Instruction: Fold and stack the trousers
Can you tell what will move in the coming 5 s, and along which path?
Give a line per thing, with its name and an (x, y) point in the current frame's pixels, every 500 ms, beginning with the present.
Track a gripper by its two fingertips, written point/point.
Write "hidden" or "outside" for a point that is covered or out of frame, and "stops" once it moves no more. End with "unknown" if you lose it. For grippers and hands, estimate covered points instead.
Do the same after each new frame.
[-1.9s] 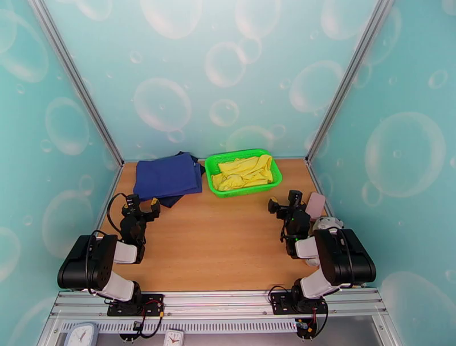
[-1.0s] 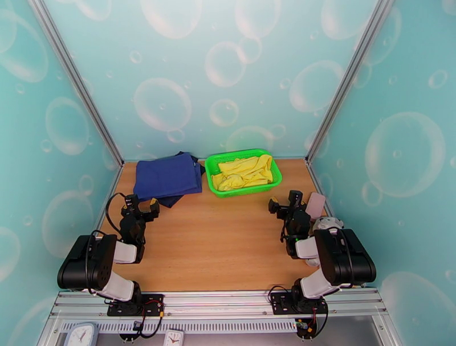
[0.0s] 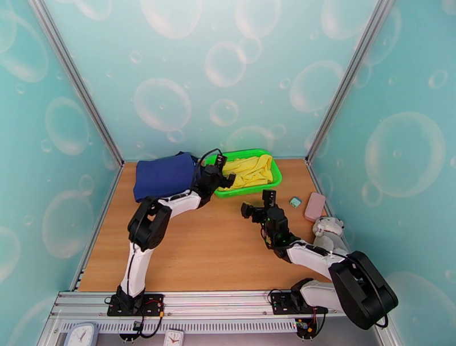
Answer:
yellow trousers: (244, 173) (244, 173) (244, 173) (244, 173) (227, 138) (187, 109) (141, 169) (167, 229) (168, 232) (170, 232) (173, 231)
green plastic basket: (243, 172) (243, 172) (243, 172) (243, 173) (243, 174) (243, 174) (243, 174) (243, 174) (246, 173) (272, 172) (277, 165)
left gripper: (212, 168)/(234, 174) (221, 169)/(242, 176) (230, 172)/(238, 175) (233, 168)/(237, 170) (203, 124)/(210, 126) (149, 84)/(160, 85) (119, 144)/(128, 145) (158, 217)/(163, 219) (158, 224)/(163, 225) (167, 224)/(172, 225) (177, 220)/(182, 222)
right gripper: (245, 204)/(271, 205) (250, 201)/(277, 204) (251, 201)/(278, 204) (251, 201)/(278, 204) (251, 200)/(278, 204) (251, 200)/(278, 203) (245, 203)/(271, 204) (202, 182)/(222, 179) (206, 178)/(213, 176) (232, 176)/(237, 175) (240, 169)/(244, 169)

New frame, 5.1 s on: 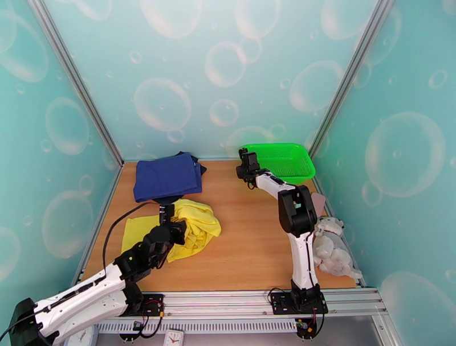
yellow trousers: (173, 231) (188, 229) (194, 228) (194, 227) (194, 227) (194, 226) (194, 225) (194, 223) (197, 217) (190, 214) (182, 212)
left gripper: (179, 219)/(184, 221) (206, 213)/(214, 218) (175, 210)/(199, 217) (154, 224)/(179, 229) (152, 228)/(178, 232) (152, 227)/(178, 231) (154, 223)/(180, 226) (165, 225)/(188, 230) (167, 225)/(189, 230) (162, 203)/(179, 207) (155, 177)/(167, 180)
right gripper: (240, 168)/(244, 167) (235, 174)/(257, 171) (232, 203)/(257, 198) (210, 256)/(236, 237) (205, 262)/(226, 246) (202, 253)/(210, 246) (204, 203)/(209, 201) (205, 185)/(210, 183) (207, 175)/(212, 173) (204, 176)/(208, 175) (199, 179)/(202, 180)

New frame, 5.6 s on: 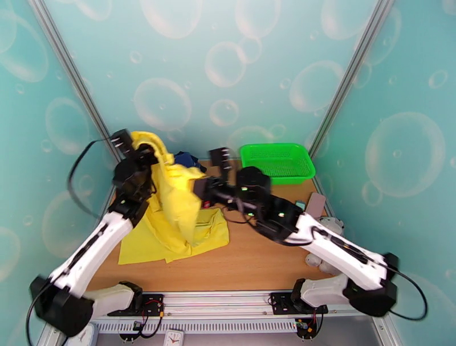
yellow trousers: (171, 210) (197, 219) (222, 229) (222, 229) (222, 228) (222, 226) (222, 225) (220, 223) stops
left gripper: (147, 145)/(153, 147) (183, 167)/(196, 171) (219, 188)/(239, 194) (191, 216)/(211, 222) (184, 220)/(198, 224) (179, 211)/(187, 214) (174, 198)/(185, 200) (172, 206)/(190, 210) (176, 241)/(188, 248) (176, 240)/(180, 243) (150, 232)/(155, 235)
right gripper: (192, 183)/(195, 187) (238, 197)/(246, 200) (284, 211)/(297, 213) (255, 204)/(281, 208) (244, 206)/(269, 207) (243, 208)/(267, 210) (242, 210)/(266, 211) (240, 212)/(264, 212) (238, 213)/(262, 213) (241, 213)/(263, 214) (242, 215)/(261, 217)

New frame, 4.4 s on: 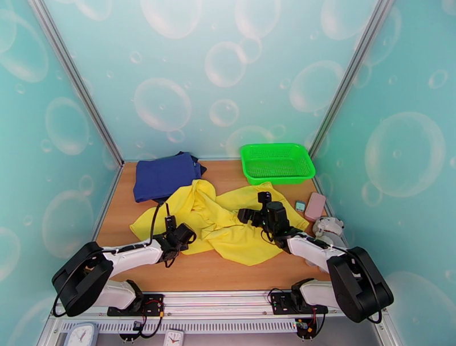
yellow trousers: (219, 223) (219, 224) (215, 226) (213, 226) (212, 226) (212, 226) (212, 226) (212, 226) (212, 226) (211, 224) (209, 223)
left gripper: (181, 242)/(185, 245) (156, 232)/(160, 235) (128, 232)/(133, 234) (123, 233)/(132, 233) (130, 233)/(145, 233) (159, 242)/(169, 254) (164, 250)/(170, 262) (164, 257)/(167, 261) (156, 246)/(160, 249) (159, 213)/(162, 216) (160, 201)/(169, 206)
right gripper: (241, 213)/(264, 213) (242, 216)/(261, 217) (243, 211)/(263, 214) (240, 213)/(260, 214) (224, 221)/(246, 216) (217, 226)/(239, 218) (220, 224)/(242, 217) (225, 220)/(247, 214) (231, 217)/(252, 214) (237, 215)/(257, 214) (231, 217)/(253, 214)

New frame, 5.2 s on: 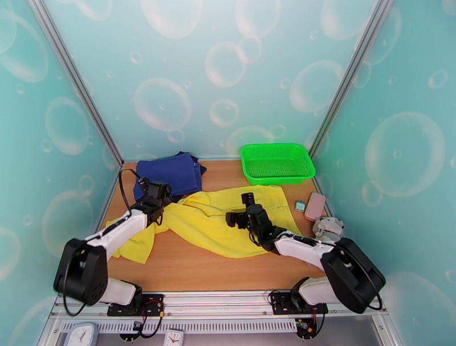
left gripper: (161, 196)/(171, 202) (154, 229)/(163, 238) (154, 236)/(160, 242) (148, 231)/(152, 235) (138, 226)/(142, 229) (129, 221)/(132, 224) (115, 227)/(119, 230) (113, 223)/(124, 223) (120, 211)/(141, 208) (124, 206)/(150, 201) (119, 200)/(146, 196)

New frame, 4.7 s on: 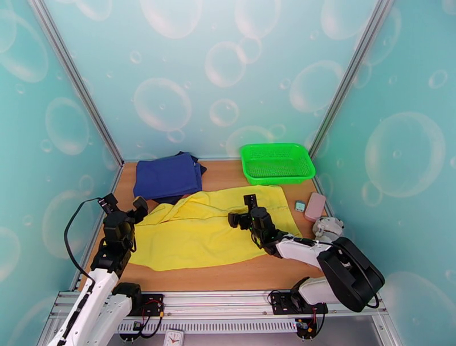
left gripper: (115, 204)/(142, 199) (122, 198)/(148, 194) (144, 198)/(166, 197) (167, 197)/(184, 201) (182, 199)/(192, 202) (186, 196)/(191, 197) (183, 180)/(190, 182) (169, 185)/(187, 187) (141, 200)/(161, 201) (143, 205)/(161, 206) (148, 208)/(158, 209)
right gripper: (231, 218)/(253, 215) (233, 216)/(257, 214) (236, 211)/(258, 210) (240, 206)/(260, 207) (241, 203)/(260, 205) (243, 200)/(262, 203) (243, 200)/(262, 203) (235, 206)/(257, 205) (219, 212)/(246, 204) stops

